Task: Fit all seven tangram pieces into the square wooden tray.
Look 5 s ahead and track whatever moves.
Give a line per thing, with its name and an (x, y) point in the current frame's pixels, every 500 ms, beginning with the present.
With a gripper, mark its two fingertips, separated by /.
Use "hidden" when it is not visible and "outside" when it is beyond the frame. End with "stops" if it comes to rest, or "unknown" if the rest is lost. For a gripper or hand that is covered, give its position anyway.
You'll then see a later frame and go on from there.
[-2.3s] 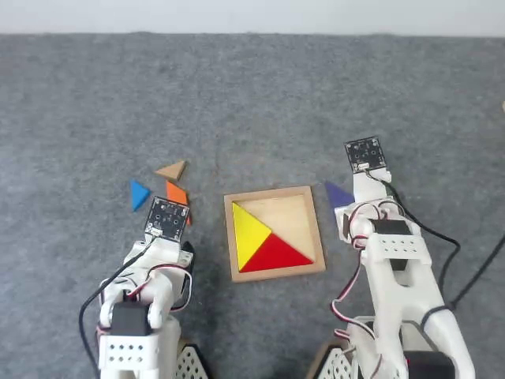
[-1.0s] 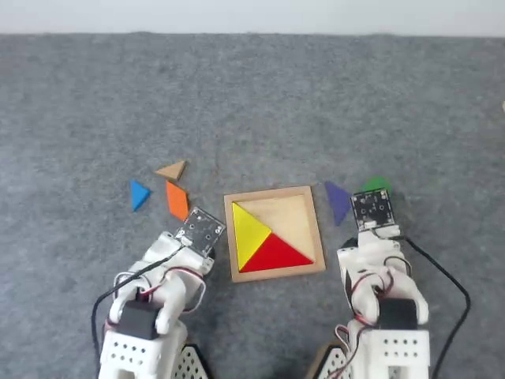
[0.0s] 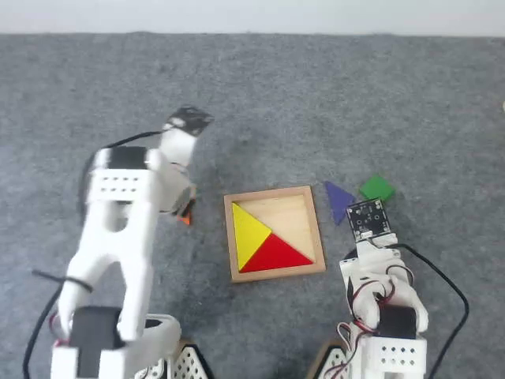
orange parallelogram: (178, 202) (173, 206) (170, 208) hidden hidden (178, 214) (170, 208) (168, 206) (170, 207) (188, 204) (255, 198)
left gripper: (167, 197)/(188, 212) (164, 201)/(184, 212) (167, 207)/(186, 216) (180, 216)/(196, 228) (193, 225)/(207, 239) (168, 208)/(180, 224) (163, 197)/(174, 212) (163, 191)/(175, 207) (165, 198)/(180, 218) (184, 195)/(194, 213) (249, 191)/(252, 207)

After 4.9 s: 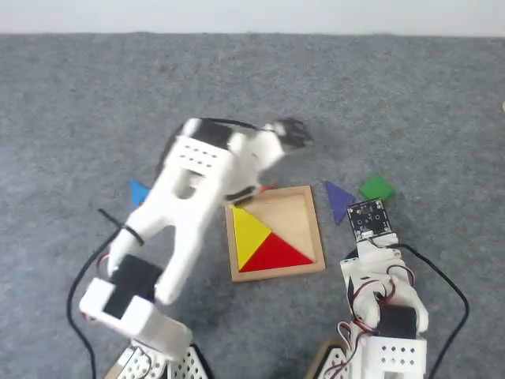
orange parallelogram: (251, 194) (266, 210) (259, 205) stops
small tan triangle: hidden (174, 171) (174, 171) (174, 171) (174, 171) hidden hidden hidden hidden (160, 173) hidden
left gripper: (243, 187)/(247, 202) (264, 202)/(264, 220) (256, 198)/(256, 217) (256, 198)/(256, 218) (256, 198)/(257, 226) (231, 176)/(239, 199) (190, 157)/(205, 170) (165, 160)/(179, 174) (162, 160)/(175, 175) (158, 161)/(174, 183) (152, 163)/(167, 187)

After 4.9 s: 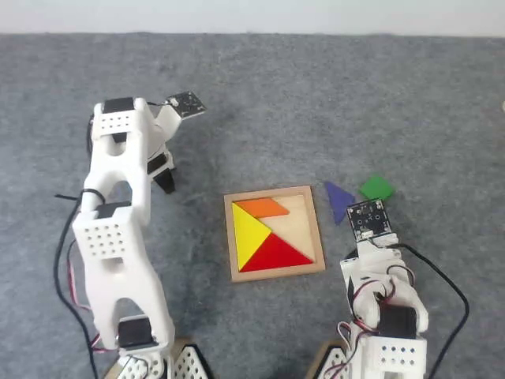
left gripper: (153, 164)/(170, 192) (150, 156)/(159, 170) (222, 169)/(229, 183) (258, 210)/(261, 226) (262, 218)/(264, 235) (265, 222)/(266, 240) (245, 219)/(249, 238) (167, 183)/(186, 194) (132, 196)/(156, 201) (126, 205)/(152, 205) (125, 206)/(150, 204)
right gripper: (371, 249)/(350, 256) (371, 249)/(350, 256) (386, 246)/(365, 249) (388, 246)/(368, 248) (388, 246)/(368, 248) (388, 246)/(368, 248) (388, 246)/(368, 248) (388, 246)/(368, 248) (384, 253)/(364, 260) (395, 239)/(374, 248) (398, 211)/(380, 226)

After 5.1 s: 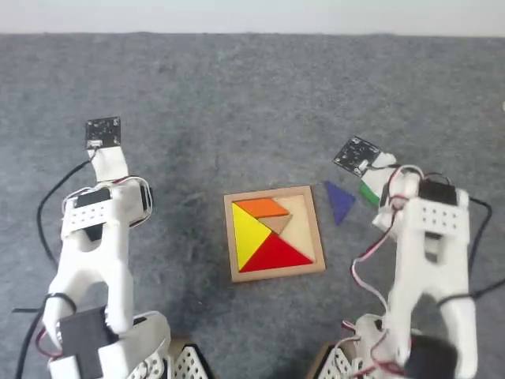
green square: (377, 189) hidden hidden hidden (385, 184) hidden hidden hidden hidden (295, 234) (296, 234)
right gripper: (398, 205)/(380, 221) (392, 195)/(373, 211) (385, 184)/(367, 201) (386, 178)/(368, 195) (384, 179)/(366, 196) (340, 199)/(323, 215) (297, 218)/(279, 235) (295, 222)/(276, 239) (298, 222)/(280, 239) (306, 220)/(289, 236) (312, 219)/(295, 235)

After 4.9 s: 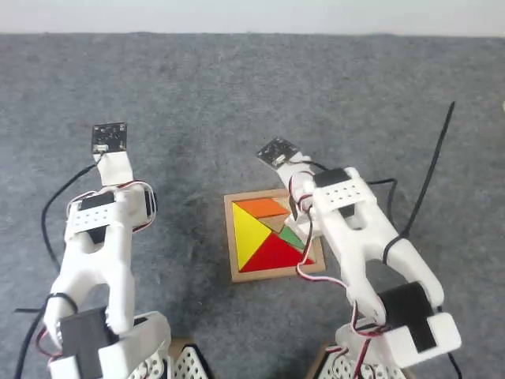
left gripper: (129, 208)/(154, 207) (129, 208)/(154, 207) (129, 208)/(154, 207) (127, 201)/(154, 201) (126, 193)/(155, 194) (125, 188)/(155, 189) (126, 190)/(154, 192) (128, 192)/(153, 195) (131, 189)/(156, 194) (124, 191)/(151, 195) (125, 195)/(151, 200)
right gripper: (314, 218)/(297, 234) (302, 225)/(284, 242) (334, 230)/(314, 246) (348, 235)/(327, 250) (357, 240)/(335, 255) (364, 245)/(342, 259) stops

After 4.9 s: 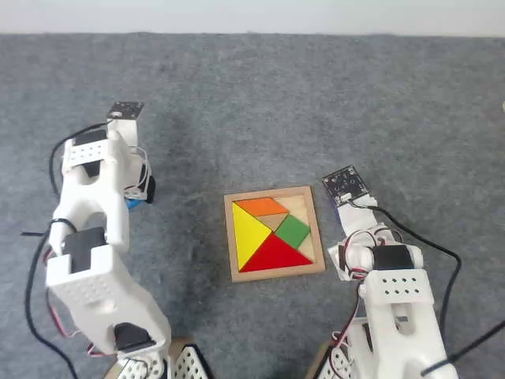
left gripper: (125, 195)/(151, 200) (125, 194)/(153, 199) (124, 193)/(153, 198) (122, 195)/(151, 201) (121, 196)/(143, 203) (159, 192)/(178, 200) (222, 201)/(238, 212) (267, 218)/(281, 230) (290, 236)/(303, 248) (294, 239)/(308, 251) (282, 219)/(297, 231)
right gripper: (364, 245)/(342, 259) (364, 245)/(342, 259) (364, 245)/(342, 259) (364, 245)/(342, 259) (364, 245)/(342, 259) (374, 244)/(352, 256) (388, 249)/(365, 257) (396, 256)/(373, 262) stops

